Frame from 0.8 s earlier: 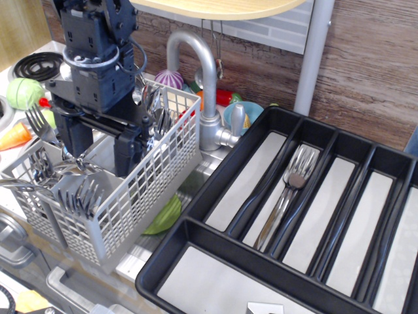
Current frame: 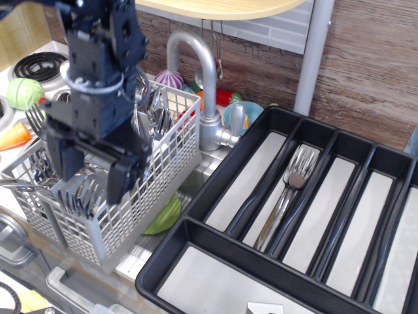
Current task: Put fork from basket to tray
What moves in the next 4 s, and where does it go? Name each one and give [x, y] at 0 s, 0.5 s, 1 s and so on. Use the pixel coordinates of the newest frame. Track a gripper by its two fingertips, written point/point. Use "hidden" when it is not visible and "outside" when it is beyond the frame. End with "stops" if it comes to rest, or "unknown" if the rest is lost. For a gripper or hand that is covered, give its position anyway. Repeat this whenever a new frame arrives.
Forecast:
silver fork: [91, 217] [90, 217] [89, 217] [87, 153] [93, 82] [180, 104] [236, 126] [247, 146] [259, 166]
black robot gripper: [71, 180]/[114, 203] [73, 189]/[105, 204] [74, 195]/[99, 205] [67, 106]/[97, 123] [73, 16]/[106, 38] [158, 44]/[189, 57] [213, 71]/[243, 78] [224, 96]/[253, 101] [236, 122]/[263, 125]

